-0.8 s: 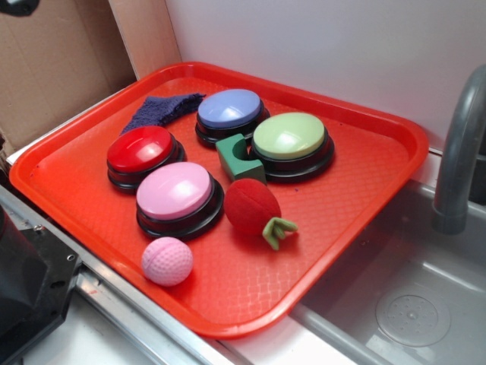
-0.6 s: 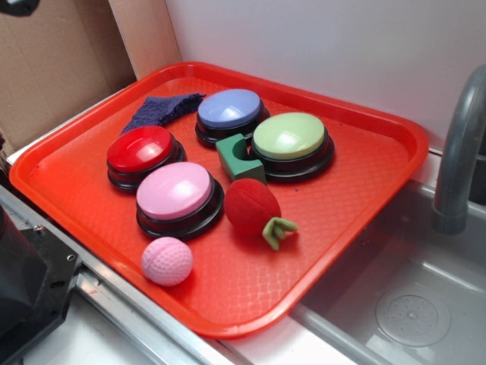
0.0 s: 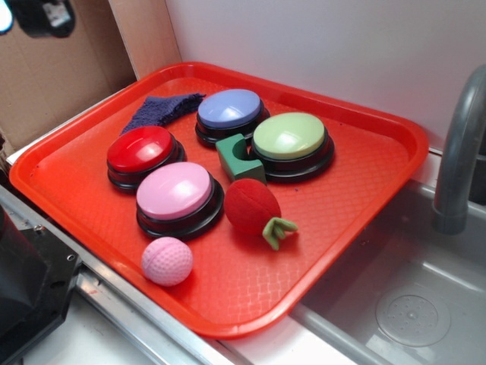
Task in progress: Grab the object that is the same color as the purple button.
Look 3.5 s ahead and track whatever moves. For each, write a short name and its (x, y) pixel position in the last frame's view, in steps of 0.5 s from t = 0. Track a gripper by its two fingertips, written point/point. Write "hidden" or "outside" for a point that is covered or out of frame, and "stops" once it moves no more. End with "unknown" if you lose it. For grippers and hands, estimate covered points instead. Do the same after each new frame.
dark purple cloth: (160, 111) (160, 111) (160, 111) (160, 111) (160, 111) (161, 111) (157, 113) (145, 99)
robot's right gripper: (5, 34)/(56, 35) (59, 61)/(119, 52) (94, 94)/(146, 79) (117, 127)/(163, 111) (132, 135)/(171, 121) (145, 132)/(170, 123) (143, 132)/(163, 127) (133, 98)/(154, 97)

